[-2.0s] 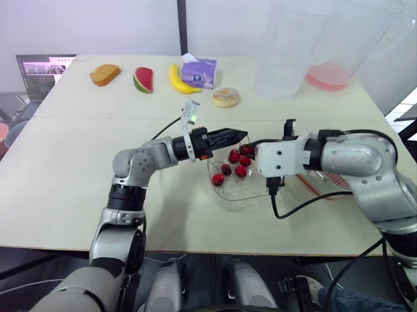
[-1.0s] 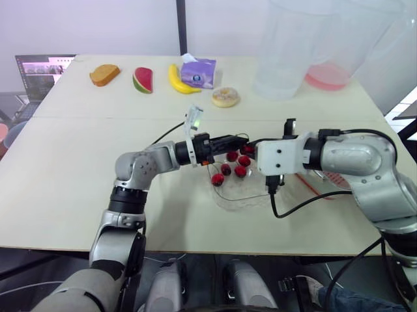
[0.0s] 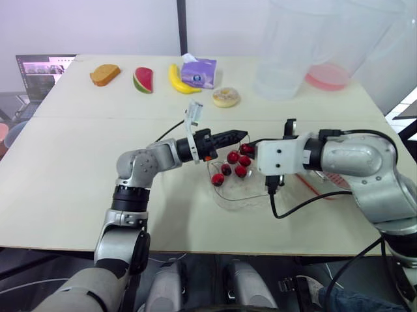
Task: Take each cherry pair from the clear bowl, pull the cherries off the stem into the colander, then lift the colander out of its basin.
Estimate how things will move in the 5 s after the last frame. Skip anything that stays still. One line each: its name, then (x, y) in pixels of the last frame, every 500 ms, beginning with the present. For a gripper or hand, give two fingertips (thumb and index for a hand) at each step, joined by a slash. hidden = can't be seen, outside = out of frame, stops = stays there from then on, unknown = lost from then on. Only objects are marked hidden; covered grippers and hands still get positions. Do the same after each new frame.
red cherry: (247, 150) (247, 142) (228, 141) (219, 139) (222, 140) (233, 146) (277, 155) (331, 159) hidden hidden hidden
red cherry: (233, 157) (235, 153) (213, 146) (203, 141) (206, 141) (206, 139) (205, 136) (208, 137) (209, 136) (210, 135) (214, 144)
green forked cherry stem: (244, 139) (243, 133) (224, 130) (216, 128) (220, 127) (218, 126) (217, 123) (218, 124) stops
left gripper: (247, 132)/(248, 133) (246, 125)/(246, 127) (230, 122)/(230, 124) (222, 120)/(223, 122) (227, 120)/(227, 122) (226, 116)/(226, 118) (225, 111)/(225, 113) (227, 112)/(228, 113) (228, 110)/(228, 112) stops
right gripper: (248, 144)/(246, 154) (242, 137)/(242, 161) (227, 131)/(222, 151) (218, 127)/(209, 144) (219, 129)/(209, 143) (229, 140)/(225, 148) (275, 151)/(269, 156) (325, 147)/(314, 152) (279, 121)/(257, 140) (216, 132)/(196, 151) (216, 138)/(201, 149)

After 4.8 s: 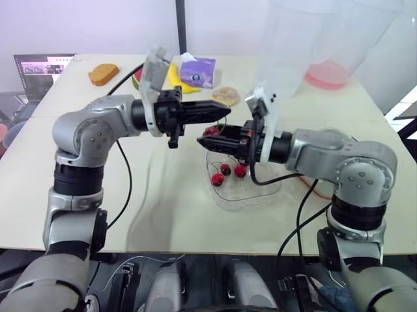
red cherry: (211, 134) (219, 160) (274, 153) (328, 157) (332, 173) hidden hidden hidden hidden (335, 178) (334, 178)
green forked cherry stem: (222, 122) (220, 125) (217, 126) (218, 129) (213, 131) (176, 148) (132, 168) (136, 171) (134, 171) hidden hidden
left gripper: (231, 109)/(231, 111) (231, 110)/(231, 112) (228, 111)/(228, 113) (228, 114)/(228, 116) (223, 118)/(223, 120) (178, 136)/(181, 140) (124, 157)/(131, 163) (129, 135)/(145, 154) (179, 152)/(182, 185) (186, 152)/(190, 184) (186, 152)/(191, 184)
right gripper: (214, 127)/(197, 140) (219, 154)/(208, 164) (272, 148)/(263, 154) (324, 153)/(313, 157) (314, 126)/(294, 144) (287, 137)/(270, 164) (260, 159)/(250, 192) (265, 157)/(253, 188) (270, 156)/(255, 182) (248, 157)/(242, 175) (248, 156)/(245, 170)

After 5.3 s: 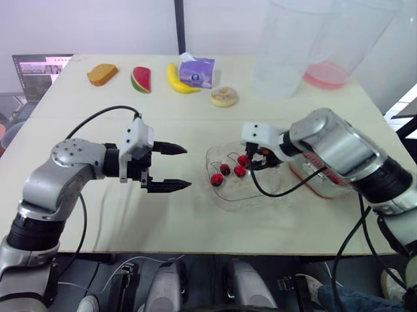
red cherry: (243, 161) hidden hidden hidden (247, 145) (239, 146) (237, 146) (235, 146) (233, 148) (223, 148) (224, 144)
red cherry: (240, 171) (238, 172) (237, 174) (236, 166) (231, 150) (223, 151) (222, 152) (221, 153) (218, 157) (204, 154) (206, 151)
green forked cherry stem: (234, 158) (235, 159) (235, 161) (239, 151) (241, 133) (234, 134) (233, 134) (230, 135) (226, 138) (218, 137) (219, 135)
left gripper: (187, 151)/(192, 184) (188, 153)/(192, 185) (188, 153)/(192, 184) (192, 145)/(198, 175) (202, 125)/(212, 144) (222, 119)/(234, 124) (234, 122)/(239, 124) (232, 124)/(233, 126) (227, 127)/(228, 128) stops
right gripper: (248, 156)/(246, 168) (245, 158)/(244, 170) (242, 160)/(242, 171) (246, 152)/(243, 163) (248, 139)/(243, 150) (240, 140)/(234, 150) (238, 140)/(231, 149) (241, 134)/(232, 153) (246, 126)/(234, 159) (232, 132)/(223, 162) (225, 134)/(216, 153)

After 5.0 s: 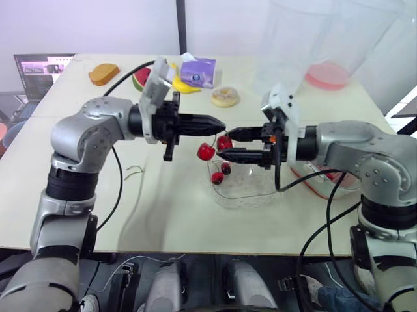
red cherry: (224, 144) (225, 150) (258, 154) (343, 147) (332, 168) hidden hidden hidden hidden (343, 168) (345, 168)
red cherry: (206, 151) (203, 151) (207, 151) (206, 150) (207, 150) (208, 150) (209, 149) (216, 151) (249, 160) (328, 152) (324, 164)
right gripper: (225, 134)/(216, 153) (227, 144)/(218, 155) (259, 150)/(252, 158) (345, 144)/(336, 150) (341, 127)/(311, 135) (225, 147)/(210, 168) (210, 139)/(196, 157) (217, 145)/(207, 154) (250, 154)/(241, 162) (329, 147)/(320, 151) (346, 137)/(322, 139)

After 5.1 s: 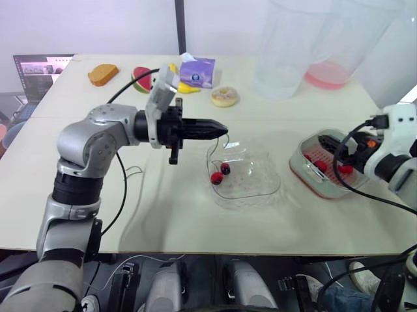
green forked cherry stem: (220, 142) (206, 146) (131, 165) (134, 175) (130, 177) stops
left gripper: (228, 129)/(228, 131) (212, 135)/(212, 136) (136, 155)/(136, 156) (132, 153)/(145, 172) (166, 140)/(172, 169) (179, 147)/(181, 178) (181, 148)/(182, 181) stops
right gripper: (346, 135)/(318, 137) (274, 159)/(262, 190) (278, 153)/(265, 186) (279, 152)/(265, 183) (281, 153)/(266, 182) (268, 155)/(254, 181) (250, 158)/(241, 178) (233, 161)/(229, 174) (229, 161)/(226, 171) (227, 161)/(223, 171) (226, 160)/(222, 170)
human hand: outside (9, 138)/(13, 133) (16, 135)/(20, 129) (21, 127)/(27, 119) (10, 128)/(16, 122) (14, 132)/(20, 124) (15, 132)/(22, 123) (15, 131)/(22, 122) (14, 129)/(22, 121) (11, 131)/(18, 124) (9, 131)/(15, 124)

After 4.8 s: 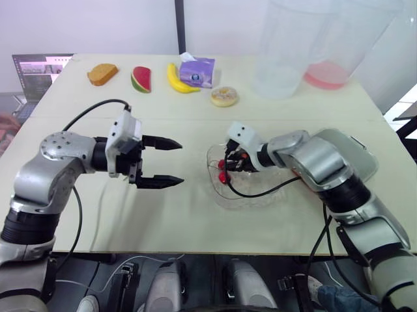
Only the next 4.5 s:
dark red cherry: (223, 165) (223, 167) (224, 170) (224, 170) (240, 151) (248, 127) stops
red cherry: (224, 177) (224, 178) (227, 185) (227, 185) (234, 170) (233, 142) (233, 139) (232, 140) (238, 137) (237, 139)
green forked cherry stem: (214, 165) (215, 166) (216, 173) (216, 173) (228, 154) (237, 122) (239, 120) stops
left gripper: (182, 148)/(184, 180) (182, 147)/(184, 179) (183, 146)/(185, 179) (184, 146)/(186, 178) (186, 142)/(188, 174) (205, 113)/(216, 132) (226, 107)/(245, 109) (226, 114)/(246, 112) (237, 113)/(238, 114) (235, 112)/(237, 114)
right gripper: (227, 159)/(223, 169) (224, 161)/(221, 171) (222, 164)/(219, 174) (222, 164)/(219, 173) (238, 146)/(233, 152) (248, 120)/(242, 123) (250, 117)/(244, 120) (249, 118)/(242, 121) (250, 116)/(244, 119) (248, 118)/(242, 122)
human hand: (12, 131)/(19, 125) (4, 129)/(10, 123) (11, 136)/(18, 130) (14, 131)/(22, 124) (16, 130)/(24, 123) (8, 125)/(13, 116) (14, 133)/(21, 125) (14, 119)/(22, 113) (20, 118)/(30, 112) (20, 118)/(31, 111)

